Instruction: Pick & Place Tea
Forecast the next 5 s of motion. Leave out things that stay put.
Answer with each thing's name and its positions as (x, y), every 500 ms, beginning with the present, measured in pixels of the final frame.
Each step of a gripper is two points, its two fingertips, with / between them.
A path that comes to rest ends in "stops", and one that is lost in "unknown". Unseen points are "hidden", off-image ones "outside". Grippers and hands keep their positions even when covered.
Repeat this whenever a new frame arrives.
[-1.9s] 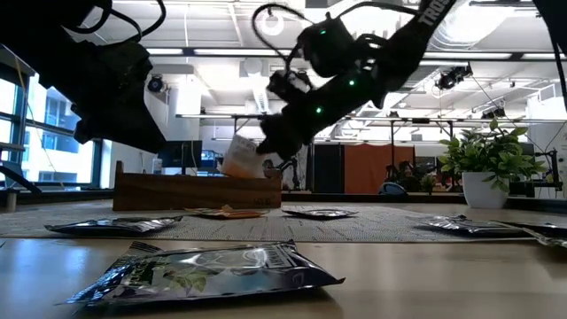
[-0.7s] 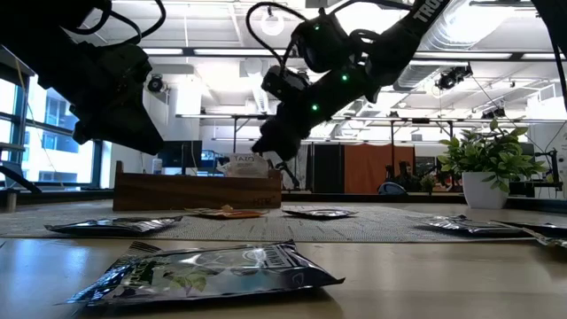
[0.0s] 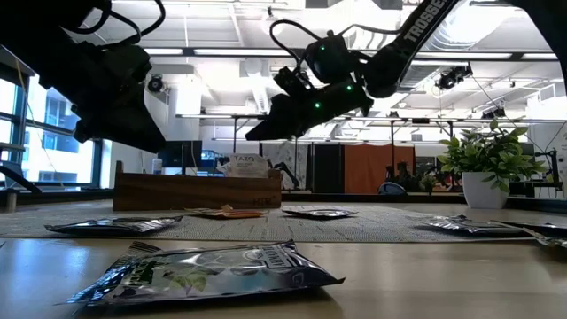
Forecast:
white and orange Tazo tea packet: (241, 177) (241, 177) (241, 177) (243, 177) (241, 169) (238, 159) (237, 141) (239, 116) (254, 146) (249, 163) (248, 168)
robot's right gripper: (246, 137)/(250, 137) (239, 146)/(242, 146) (245, 154)/(248, 155) (243, 168)/(243, 168) (244, 155)/(244, 155) (244, 137)/(244, 137) (235, 124)/(235, 124) (246, 108)/(246, 108) (259, 132)/(259, 132) (254, 148)/(254, 148) (249, 143)/(253, 144)

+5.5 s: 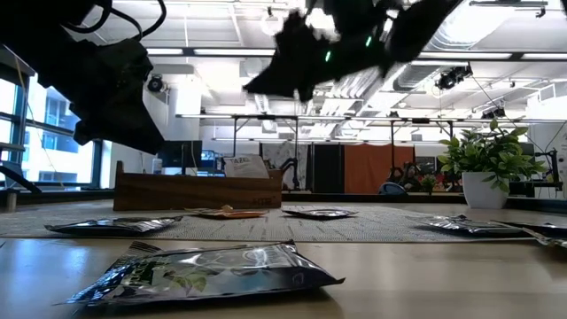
white and orange Tazo tea packet: (247, 174) (247, 174) (251, 174) (254, 175) (257, 175) (259, 175) stops
orange fruit-print tea packet: (227, 213) (227, 213) (226, 212) (222, 211) (212, 203) (201, 184) (189, 166) (175, 149) (168, 142) (170, 150) (171, 163)
wooden tea box: (198, 191) (198, 191) (203, 191) (209, 191) (212, 191) (215, 191) stops
dark foil tea packet: (115, 226) (115, 226) (115, 226) (107, 226) (94, 225) stops
robot's left gripper: (158, 151)/(163, 145) (161, 150)/(165, 141) (169, 197)/(177, 189) (183, 203)/(192, 195) (178, 207)/(186, 198) (186, 197)/(186, 197) (196, 143)/(196, 143) (156, 122)/(156, 122) (151, 127)/(151, 127) (153, 131)/(153, 131) (150, 142)/(152, 142)
robot's right gripper: (242, 87)/(246, 90) (281, 104)/(279, 111) (254, 190)/(256, 189) (251, 217)/(251, 217) (251, 220)/(251, 220) (244, 215)/(244, 214) (240, 165)/(241, 165) (251, 177)/(251, 177) stops

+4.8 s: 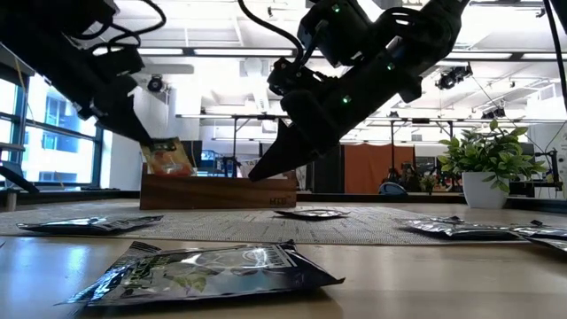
orange fruit-print tea packet: (168, 160) (172, 168) (171, 172) (171, 173) (177, 167) (209, 132) (211, 158) (214, 169) hidden hidden hidden
robot's left gripper: (151, 141)/(151, 141) (155, 133)/(157, 134) (153, 143)/(158, 142) (160, 161)/(166, 161) (175, 153)/(176, 153) (212, 120)/(213, 120) (217, 150)/(217, 150) (215, 162)/(216, 163) (204, 160)/(205, 162) (183, 134)/(186, 135) (130, 105)/(127, 95)
robot's right gripper: (251, 177)/(251, 177) (250, 177)/(251, 177) (250, 177)/(251, 177) (250, 177)/(250, 177) (251, 178)/(251, 178) (251, 178)/(251, 178) (254, 181)/(254, 181) (254, 181)/(254, 181) (254, 181)/(254, 181) (255, 182)/(255, 182) (240, 166)/(243, 169)

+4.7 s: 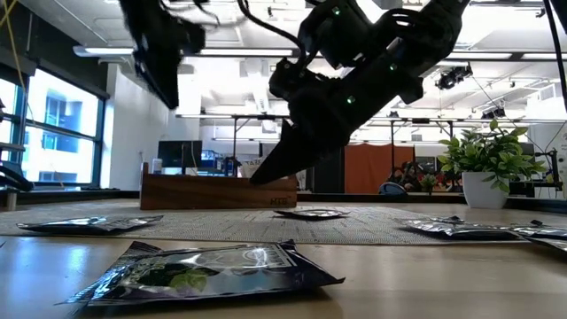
yellow mango black tea packet: hidden hidden hidden hidden (17, 238) (40, 238) (55, 241) (58, 245) (41, 243) (38, 240) (102, 180)
grey woven placemat: (248, 221) (248, 221) (248, 221) (248, 221) (250, 220) (256, 220) (263, 220) stops
dark foil tea packet: (91, 225) (91, 225) (91, 225) (94, 225) (102, 225) (119, 224) (141, 224) (152, 224) stops
dark foil tea packet: (312, 214) (312, 214) (312, 214) (312, 214) (313, 214) (318, 214) (324, 214) (326, 214) (326, 214) hidden (322, 214)
dark foil tea packet: (459, 229) (459, 229) (459, 229) (459, 229) (460, 228) (464, 227) (472, 226) stops
robot's left gripper: (173, 109)/(176, 107) (40, 128)/(28, 113) outside outside (55, 200)/(33, 193) (25, 194)/(8, 188) (10, 263)/outside (8, 265)/outside (26, 261)/(21, 260) (27, 261)/(22, 259) (44, 199)/(41, 191)
robot's right gripper: (252, 181)/(253, 181) (237, 159)/(239, 163) (237, 160)/(239, 163) (237, 159)/(238, 162) (237, 160)/(238, 162) (224, 141)/(213, 137) (144, 194)/(135, 180) (149, 225)/(133, 203) (126, 273)/(110, 247) (96, 232)/(96, 231) (136, 113)/(136, 113)

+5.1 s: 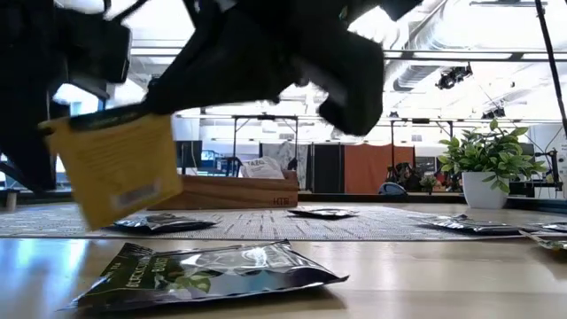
yellow mango black tea packet: (117, 166) (90, 89) (86, 84) (81, 78) (84, 89) (91, 99) (69, 71) (113, 96) (174, 137) (215, 162) (227, 163)
robot's left gripper: (47, 189)/(43, 181) (78, 173)/(67, 166) (151, 139)/(128, 129) (189, 75)/(126, 32) (183, 76)/(117, 27) (164, 81)/(92, 30) (136, 81)/(109, 64) (140, 94)/(139, 93) (137, 120)/(137, 120) (222, 128)/(222, 128) (230, 141)/(230, 141)
robot's right gripper: (152, 99)/(151, 99) (165, 15)/(164, 15) (188, 25)/(188, 25) (187, 25)/(187, 25) (154, 23)/(154, 23) (153, 43)/(152, 43) (142, 28)/(142, 28) (148, 44)/(148, 44) (169, 63)/(159, 47) (298, 74)/(290, 64) (338, 61)/(333, 57)

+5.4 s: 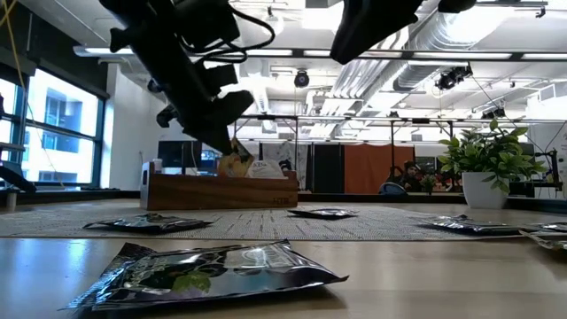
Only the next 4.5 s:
yellow mango black tea packet: (236, 164) (227, 177) (229, 175) (229, 175) (229, 175) (229, 175) (229, 175) (230, 175) hidden hidden
wooden tea box: (221, 191) (221, 191) (221, 191) (221, 191) (221, 191) (221, 191) (221, 191) (222, 191) (228, 191) (232, 191)
dark foil tea packet: (149, 223) (149, 223) (149, 223) (149, 223) (149, 223) (149, 223) (149, 223) (151, 222) (156, 220) (159, 219)
dark foil tea packet: (471, 226) (471, 226) (471, 226) (471, 226) (471, 226) (471, 226) (471, 226) (469, 225) (460, 223) (455, 222)
white and orange paper tea packet: hidden hidden hidden hidden hidden hidden hidden (2, 224) (16, 221) (25, 220)
robot's left gripper: (229, 154)/(229, 154) (211, 160)/(218, 162) (197, 104)/(204, 103) (65, 47)/(49, 28) outside outside outside outside outside outside
robot's right gripper: (341, 62)/(335, 59) (337, 58)/(330, 56) (338, 50)/(331, 51) (288, 32)/(280, 36) outside/(170, 8) outside outside (43, 248)/(44, 248) (56, 227)/(56, 226) (59, 227)/(59, 227)

